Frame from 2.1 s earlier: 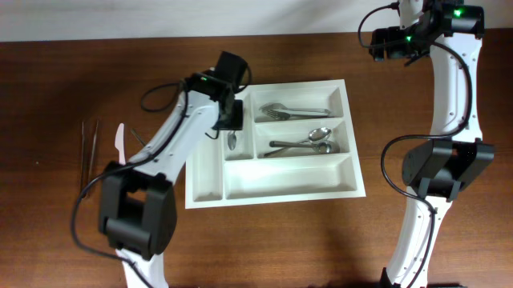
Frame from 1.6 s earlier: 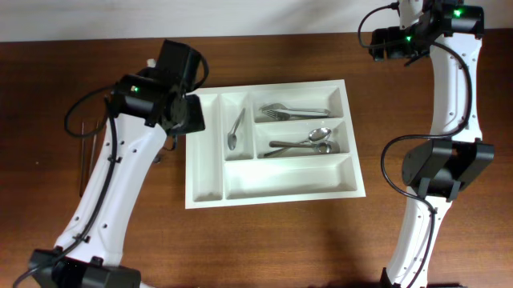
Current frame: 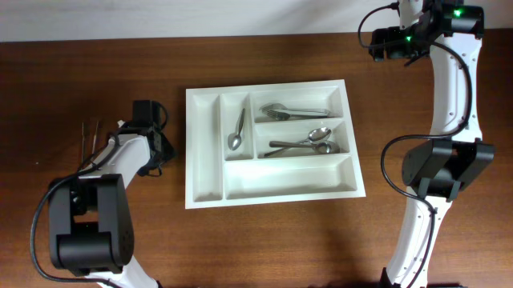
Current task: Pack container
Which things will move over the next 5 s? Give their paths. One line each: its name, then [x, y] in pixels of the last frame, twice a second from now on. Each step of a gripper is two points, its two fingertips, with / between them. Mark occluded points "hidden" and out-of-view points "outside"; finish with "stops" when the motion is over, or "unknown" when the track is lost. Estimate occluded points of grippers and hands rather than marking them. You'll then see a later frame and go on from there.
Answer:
thin dark metal teaspoon: hidden hidden hidden hidden hidden [184, 139] hidden hidden [244, 131] stops
robot's left gripper: [147, 165]/[164, 155] [154, 159]/[160, 155] [153, 161]/[160, 157] [152, 153]/[159, 149] [161, 130]/[168, 126] [211, 133]/[219, 132] [231, 134]/[239, 133] [229, 133]/[245, 133] [171, 134]/[194, 134] [102, 139]/[125, 134] [119, 146]/[141, 145]

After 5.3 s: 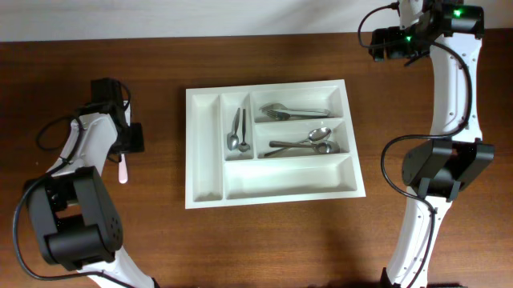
white plastic knife: [121, 154] [123, 153] [128, 153] [134, 149] [165, 115] [208, 120] [212, 134] [207, 148] stops
robot's left gripper: [115, 148]/[137, 146] [117, 156]/[138, 154] [128, 155]/[136, 154] [130, 154]/[132, 154] [164, 115]/[166, 115] [211, 122]/[214, 122] [211, 136]/[214, 136] [186, 126]/[201, 125] [118, 111]/[140, 111] [80, 136]/[101, 134] [83, 154]/[101, 153]

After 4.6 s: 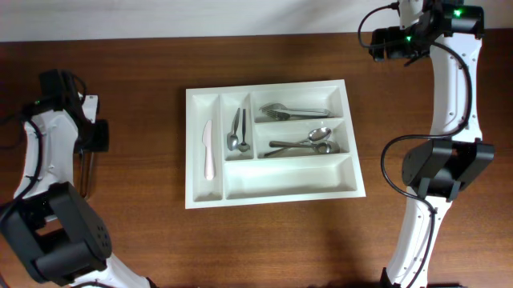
long metal tongs: [87, 159] [87, 159] [91, 158] [95, 158] [104, 100] [220, 94] [282, 158] [290, 179] stops
robot's left gripper: [84, 144]/[103, 143] [84, 153]/[103, 153] [90, 159]/[111, 158] [103, 158]/[103, 158] [114, 125]/[114, 125] [236, 105]/[236, 105] [298, 166]/[298, 166] [292, 181]/[292, 181] [291, 168]/[292, 197] [241, 80]/[274, 105] [140, 75]/[182, 81]

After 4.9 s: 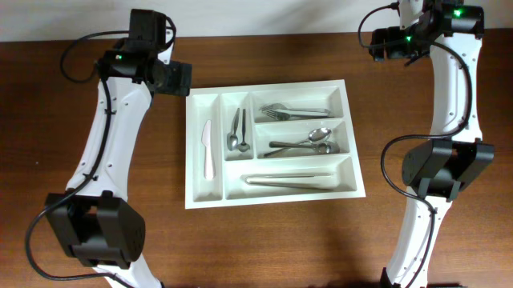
robot's left gripper: [142, 74]/[183, 80] [140, 75]/[182, 81] [140, 75]/[182, 81] [140, 75]/[182, 81] [140, 75]/[182, 80] [140, 74]/[182, 80] [140, 74]/[182, 80] [140, 74]/[182, 80] [140, 74]/[182, 80] [137, 69]/[181, 75] outside/[65, 122]
robot's right gripper: [370, 50]/[406, 46] [370, 50]/[406, 46] outside [445, 78]/outside [382, 163]/[445, 142] [355, 173]/[401, 160] [355, 173]/[399, 166] [353, 175]/[396, 168] [351, 179]/[392, 173] stops

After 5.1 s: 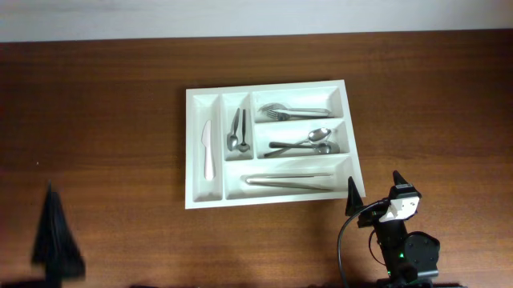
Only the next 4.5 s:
robot's left gripper: outside/[56, 171] [58, 181]/[125, 177] [129, 167]/[177, 171] [138, 178]/[183, 182] [141, 180]/[184, 184] [128, 182]/[172, 183] stops

